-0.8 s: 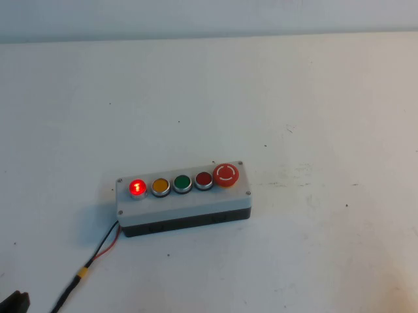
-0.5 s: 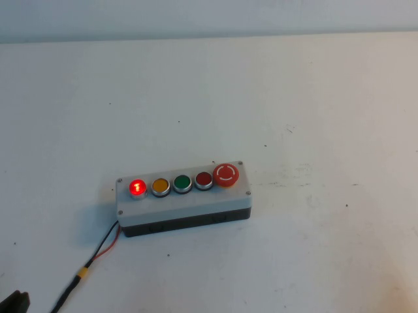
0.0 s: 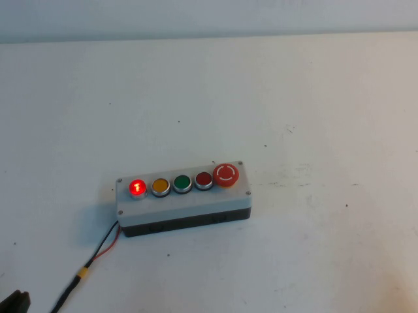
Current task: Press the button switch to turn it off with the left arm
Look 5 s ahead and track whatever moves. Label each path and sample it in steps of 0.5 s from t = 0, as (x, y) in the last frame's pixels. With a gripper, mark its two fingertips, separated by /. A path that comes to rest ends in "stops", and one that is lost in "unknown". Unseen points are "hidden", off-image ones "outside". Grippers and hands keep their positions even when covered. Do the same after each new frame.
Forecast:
robot's left gripper: (24, 298)/(24, 298) (14, 261)/(14, 261) (47, 236)/(47, 236) (90, 200)/(90, 200) (131, 180)/(131, 180) (133, 191)/(133, 191) (131, 190)/(131, 190) (89, 178)/(89, 178) (29, 228)/(29, 228) (25, 230)/(25, 230) outside

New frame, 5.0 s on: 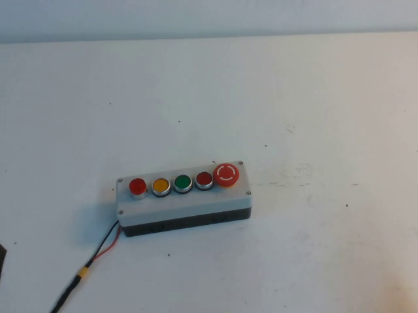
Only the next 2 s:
robot's left gripper: outside (32, 300)/(32, 300) stops

